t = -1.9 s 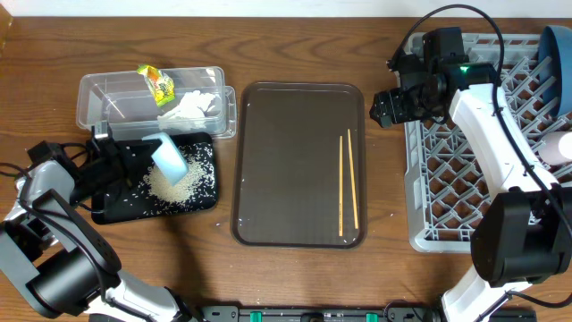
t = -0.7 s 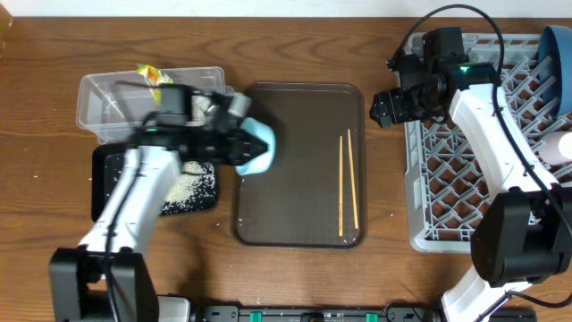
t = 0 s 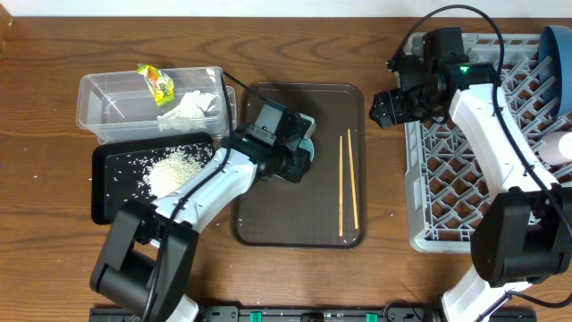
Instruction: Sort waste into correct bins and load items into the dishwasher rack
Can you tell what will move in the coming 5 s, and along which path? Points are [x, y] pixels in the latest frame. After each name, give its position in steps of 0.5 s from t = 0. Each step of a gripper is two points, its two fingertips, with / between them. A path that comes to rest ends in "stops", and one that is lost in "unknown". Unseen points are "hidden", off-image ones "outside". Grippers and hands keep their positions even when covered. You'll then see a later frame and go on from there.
light blue bowl: [290, 152] [290, 154] [292, 155] [310, 139] [395, 73] [504, 56] [532, 74] [527, 81] [505, 94] hidden [491, 103]
robot's left gripper: [297, 159]/[310, 165] [230, 152]/[259, 157] [206, 164]/[236, 165] stops
robot's right gripper: [371, 114]/[402, 108] [336, 125]/[363, 114] [311, 152]/[324, 146] [322, 143]/[322, 143] [449, 41]/[449, 41] [523, 60]/[523, 60] [550, 71]/[550, 71] [541, 79]/[541, 79] [506, 104]/[509, 103] [475, 97]/[512, 96] [360, 115]/[382, 111]

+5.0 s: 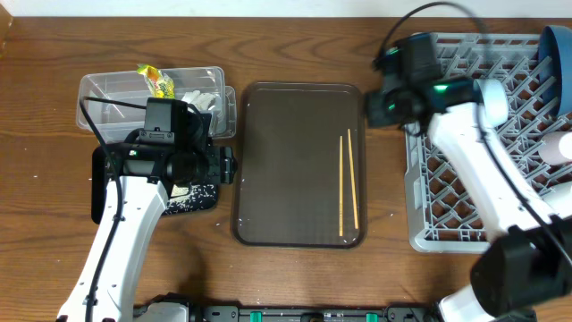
wooden chopstick: [353, 179] [353, 179] [356, 175] [371, 158] [385, 140] [424, 142] [433, 145] [426, 148] stops
wooden chopstick: [341, 186] [341, 186] [341, 186] [341, 186] [341, 186] [341, 186] [341, 186] [341, 186] [341, 186] [346, 186] [402, 145]
robot's right gripper: [360, 115]/[382, 111] [343, 160]/[357, 159] [346, 172]/[356, 171] [353, 170]/[353, 170] [386, 128]/[386, 128] [443, 128]/[443, 128] [428, 129]/[444, 130] [353, 126]/[372, 121] [330, 172]/[345, 169] [341, 169]/[341, 169] [387, 104]/[387, 104]

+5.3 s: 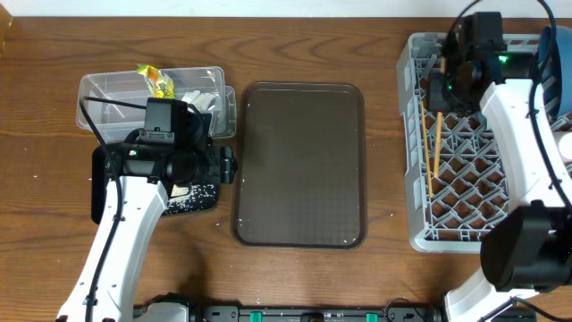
wooden chopstick: [440, 118] [431, 131] [428, 148] stops
robot's left gripper: [206, 164]/[237, 165] [206, 164]/[237, 165] [202, 159]/[241, 160] [184, 177]/[226, 178] [165, 183]/[213, 188] stops
robot's right gripper: [441, 102]/[441, 102] [431, 114]/[440, 114] [421, 94]/[466, 97] [430, 116]/[471, 124] [433, 143]/[480, 149] [428, 163]/[475, 169] [428, 163]/[475, 169] [432, 169]/[481, 175] [425, 175]/[475, 173] [414, 184]/[463, 180] [414, 184]/[463, 180]

